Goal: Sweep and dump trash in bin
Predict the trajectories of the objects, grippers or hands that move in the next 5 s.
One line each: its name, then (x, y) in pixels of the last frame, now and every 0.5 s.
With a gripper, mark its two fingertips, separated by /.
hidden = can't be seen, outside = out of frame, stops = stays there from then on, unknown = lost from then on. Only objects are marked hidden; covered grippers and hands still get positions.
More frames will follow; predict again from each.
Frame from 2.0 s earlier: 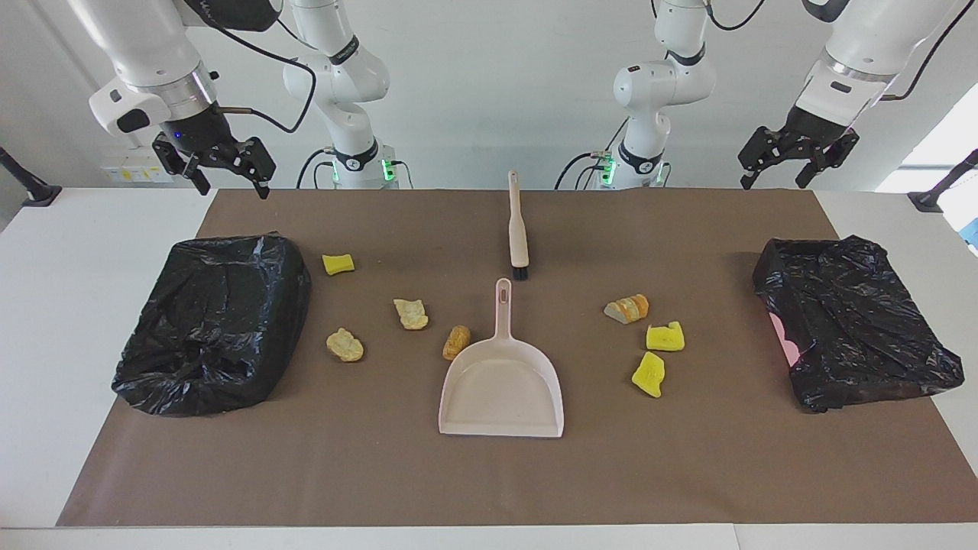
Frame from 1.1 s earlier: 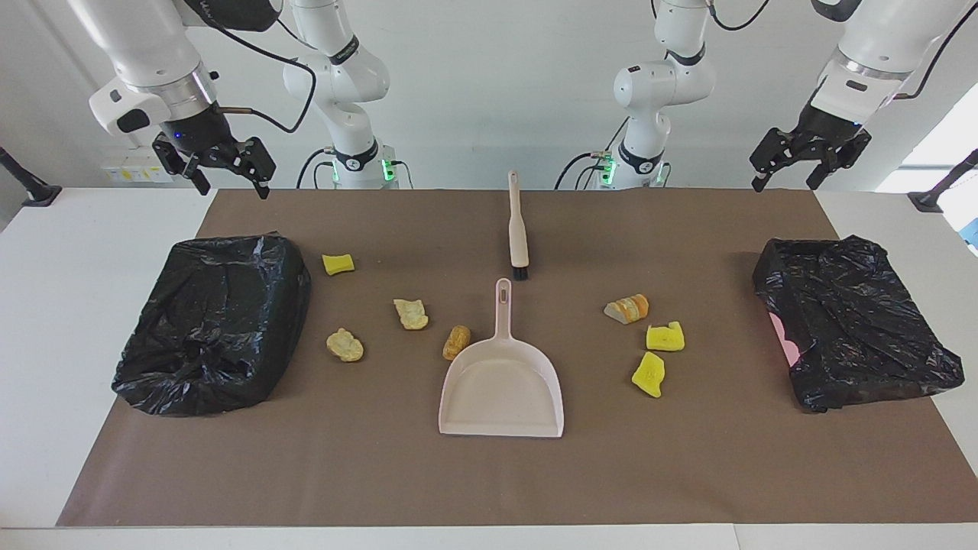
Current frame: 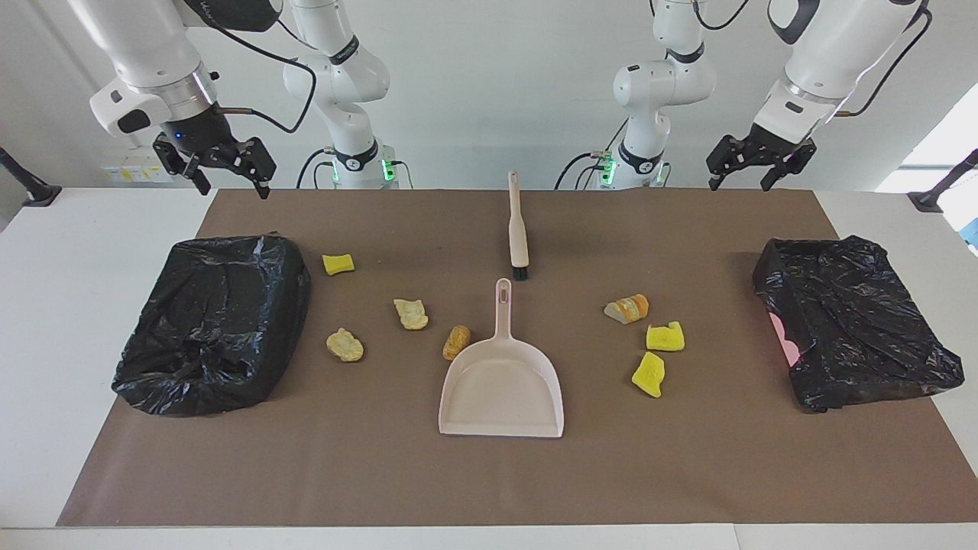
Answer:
pink dustpan: (501, 379) (501, 379) (501, 379) (501, 379) (501, 379) (501, 379) (501, 379) (501, 379) (501, 380) (517, 364) (506, 331)
beige hand brush: (518, 229) (518, 229) (518, 229) (518, 229) (518, 229) (518, 229) (518, 229) (543, 229) (590, 232) (653, 252) (700, 280)
robot's left gripper: (716, 187)/(764, 187) (668, 197)/(715, 200) (583, 189)/(627, 190) (527, 188)/(566, 188) (500, 198)/(535, 198) (502, 202)/(532, 203) (513, 204)/(523, 205) (540, 197)/(549, 197) (587, 192)/(598, 193) (638, 212)/(649, 211) (681, 243)/(693, 242)
robot's right gripper: (209, 192)/(264, 195) (216, 192)/(271, 195) (267, 216)/(322, 214) (350, 257)/(401, 255) (428, 282)/(475, 285) (468, 303)/(513, 307) (485, 316)/(522, 319) (487, 320)/(520, 323) (494, 324)/(508, 325) (493, 308)/(507, 305) (457, 286)/(469, 277)

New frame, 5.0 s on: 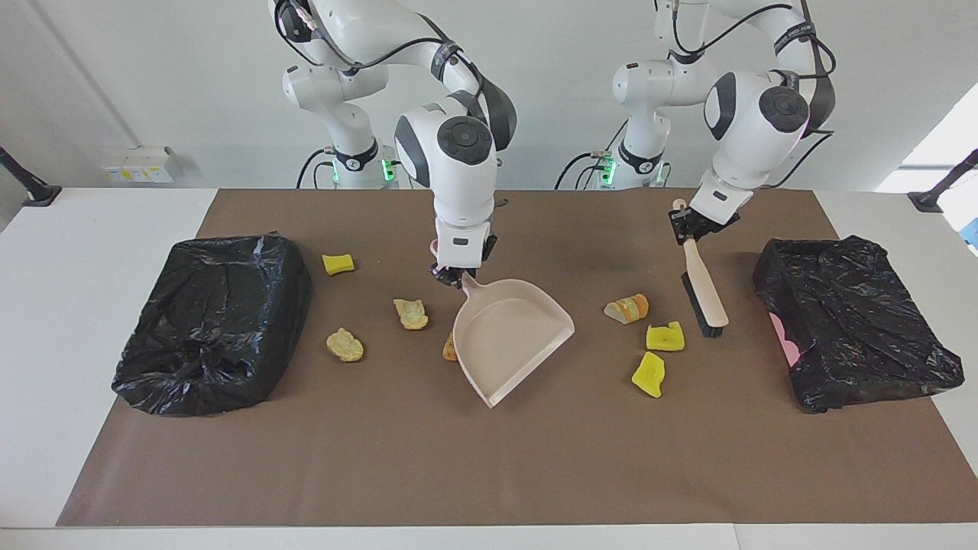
pink dustpan: (506, 332) (504, 306) (507, 305) (510, 306) (510, 306) (510, 302) (511, 297) (507, 289) stops
beige hand brush: (700, 280) (684, 305) (636, 305) (670, 328) (698, 376) (680, 374) (641, 342) (584, 308) (575, 290) (617, 255) (589, 243)
yellow sponge piece: (665, 338) (659, 338) (609, 330) (599, 328) (599, 328) (599, 328) (583, 325) (537, 303) (496, 290) (485, 286) (482, 285)
yellow sponge piece: (649, 374) (649, 374) (641, 374) (648, 384) (649, 379) (645, 373) (609, 357) (532, 319) (507, 304) stops
striped bread piece: (627, 309) (627, 309) (602, 305) (597, 304) (597, 304) (597, 304) (597, 305) (574, 290) (557, 279) stops
robot's left gripper: (681, 243)/(692, 242) (672, 271)/(682, 270) (624, 268)/(635, 269) (657, 283)/(669, 285) (698, 330)/(711, 332) (681, 335)/(694, 338) (646, 297)/(658, 300) (593, 270)/(603, 274) (573, 249)/(583, 254) (617, 208)/(628, 209) (583, 203)/(593, 203)
robot's right gripper: (458, 286)/(469, 277) (452, 284)/(457, 272) (455, 290)/(458, 279) (457, 296)/(460, 284) (457, 296)/(460, 284) (456, 296)/(459, 285) (460, 292)/(461, 280) (454, 285)/(454, 274) stops

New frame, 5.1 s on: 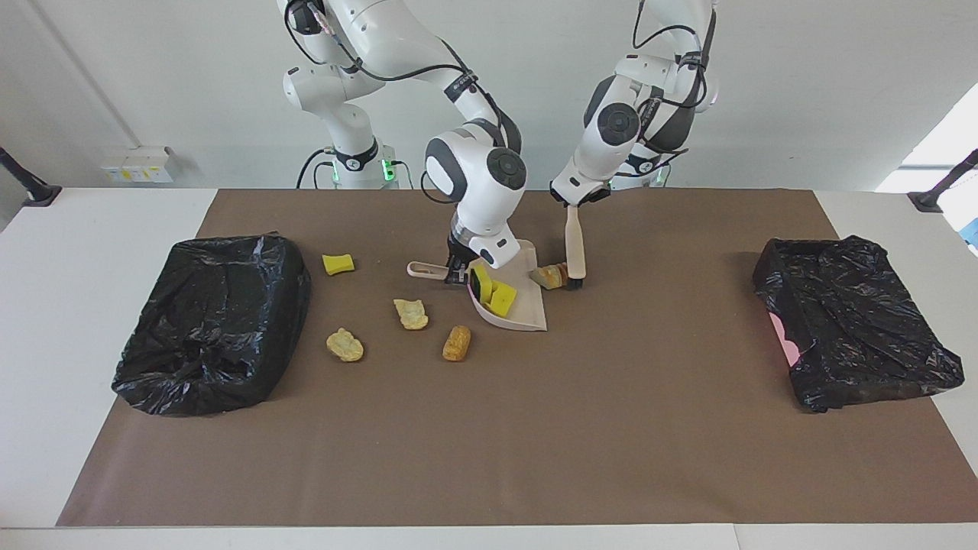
pink dustpan: (503, 284) (500, 284) (474, 282) (431, 278) (352, 273) (259, 272) (157, 280) (150, 280) (159, 275) (159, 268) (159, 264)
beige hand brush: (575, 241) (551, 248) (583, 248) (553, 229) (520, 231) (512, 235) stops
yellow sponge piece: (481, 284) (480, 284) (453, 281) (408, 283) (329, 279) (238, 275) (133, 278) (128, 277) (152, 273) (165, 270) (207, 279)
yellow sponge piece: (501, 299) (498, 299) (473, 299) (431, 296) (353, 295) (258, 294) (150, 298) (146, 298) (169, 296) (183, 293) (223, 309)
striped bread piece: (550, 277) (516, 279) (499, 277) (459, 272) (384, 267) (295, 266) (199, 277) (190, 280) (201, 276) (209, 273) (247, 292)
robot's left gripper: (567, 205)/(577, 205) (545, 214)/(555, 215) (582, 209)/(593, 210) (536, 194)/(546, 194) (510, 201)/(520, 201) (501, 206)/(511, 206) (500, 206)/(510, 206) (501, 207)/(513, 207) (519, 233)/(553, 229) (588, 260)/(625, 255) (667, 265)/(708, 263)
robot's right gripper: (449, 282)/(449, 271) (448, 282)/(448, 270) (419, 281)/(420, 269) (367, 283)/(367, 269) (287, 285)/(287, 270) (180, 282)/(183, 267) (70, 273)/(76, 259) (67, 266)/(73, 252) (59, 250)/(66, 236) (88, 251)/(94, 237) (76, 232)/(84, 218)

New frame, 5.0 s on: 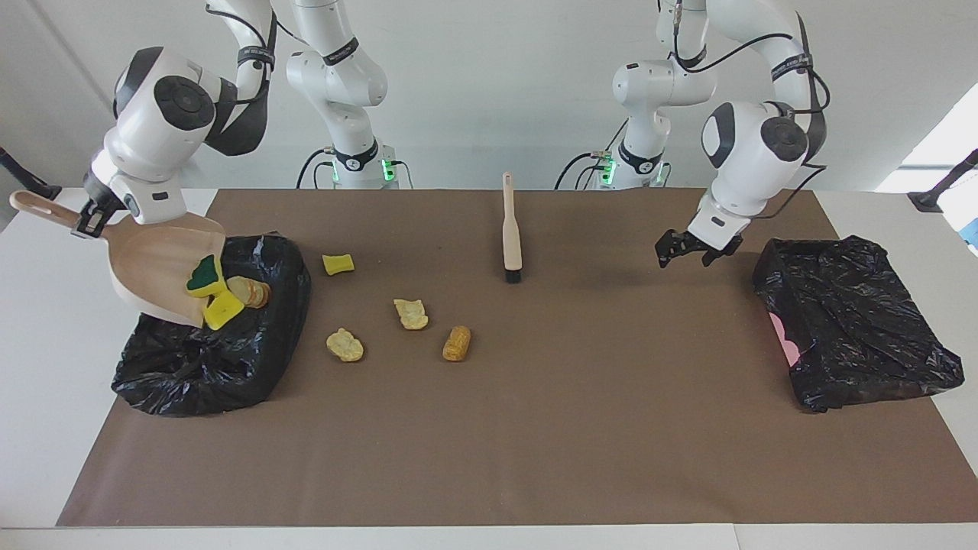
pink dustpan: (159, 264) (150, 244) (177, 242) (238, 249) (300, 276) (367, 306) (434, 330) (490, 351) (531, 368) stops
yellow sponge piece: (206, 278) (231, 306) stops
yellow sponge piece: (223, 309) (197, 307) stops
robot's left gripper: (666, 265)/(706, 264) (706, 235)/(752, 235) (743, 182)/(794, 181) (748, 174)/(800, 173) (748, 174)/(799, 173) (753, 174)/(804, 173) (753, 175)/(804, 173) (752, 175)/(803, 173) (750, 177)/(801, 175) (749, 178)/(800, 175) (743, 194)/(793, 193)
robot's right gripper: (77, 232)/(85, 219) (69, 209)/(77, 196) (88, 211)/(97, 198) (163, 228)/(172, 216) (237, 236)/(250, 226) (326, 255)/(341, 248) (413, 273)/(427, 270) (485, 294)/(500, 293) (519, 314)/(533, 314) (502, 310)/(545, 308) (482, 271)/(525, 269)

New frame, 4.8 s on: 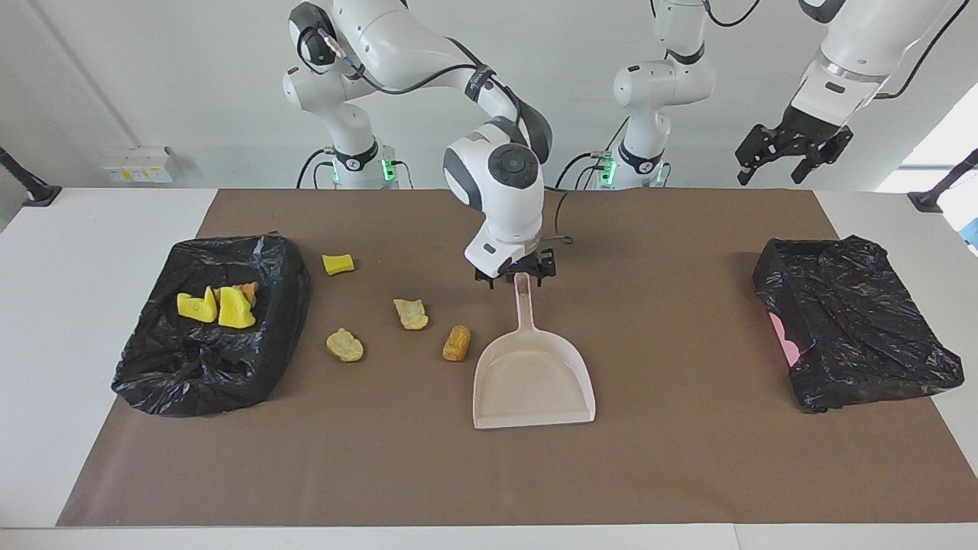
pink dustpan: (532, 371) (532, 371) (532, 371) (532, 371) (532, 371) (532, 371) (534, 372) (544, 373) (558, 365) (560, 345) (558, 326)
beige hand brush: hidden (512, 234) (512, 234) (512, 234) (512, 234) (512, 234) (509, 234) (491, 235) (435, 239) (380, 234) (345, 219)
robot's left gripper: (745, 183)/(795, 181) (718, 221)/(770, 221) (681, 247)/(732, 247) (599, 299)/(647, 301) (518, 313)/(562, 318) (504, 307)/(545, 310) (518, 306)/(532, 307) (542, 303)/(556, 305) (591, 296)/(605, 303) (610, 289)/(621, 298) (614, 278)/(622, 289)
robot's right gripper: (492, 285)/(535, 283) (467, 240)/(509, 238) (481, 215)/(519, 214) (493, 199)/(528, 198) (494, 203)/(520, 202) (497, 204)/(517, 203) (503, 203)/(512, 203) (495, 199)/(505, 199) (440, 196)/(450, 199) (393, 191)/(402, 196) (367, 179)/(376, 185)

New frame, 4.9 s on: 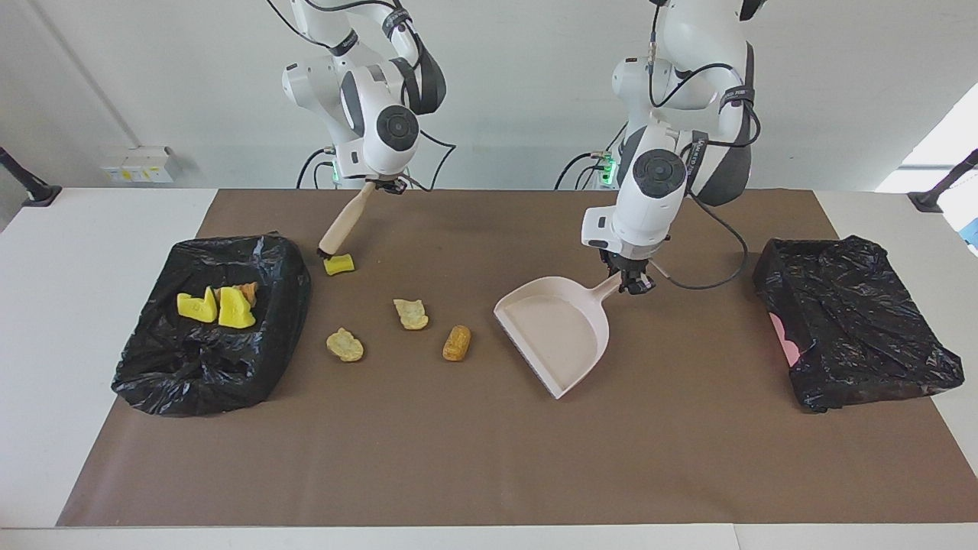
pink dustpan: (559, 328) (554, 312) stops
beige hand brush: (345, 218) (341, 223) (378, 245) (409, 247) (369, 272) (332, 306) (317, 324) (348, 324) (406, 315) (471, 305) (502, 294)
small yellow sponge piece: (338, 264) (318, 259) (350, 292) (387, 310) (391, 312) (391, 312) (391, 312) (391, 312) (422, 304) (478, 289) (516, 275)
pale yellow chip: (410, 313) (410, 313) (410, 313) (414, 315) (413, 315) (413, 315) (413, 315) (413, 315) (443, 304) (502, 294) (536, 287)
pale yellow chip: (345, 345) (345, 345) (345, 345) (345, 345) (345, 345) (345, 345) (345, 345) (371, 343) (427, 333) (495, 322) (527, 314)
golden brown nugget: (457, 342) (457, 342) (457, 342) (457, 342) (457, 342) (457, 342) (457, 342) (457, 342) (461, 343) (505, 352) (516, 359)
robot's right gripper: (370, 180)/(378, 186) (365, 187)/(372, 193) (393, 210)/(402, 214) (428, 209)/(438, 212) (377, 228)/(387, 231) (333, 263)/(344, 264) (312, 283)/(324, 283) (339, 285)/(350, 284) (392, 274)/(403, 273) (454, 273)/(464, 270) (502, 250)/(512, 247)

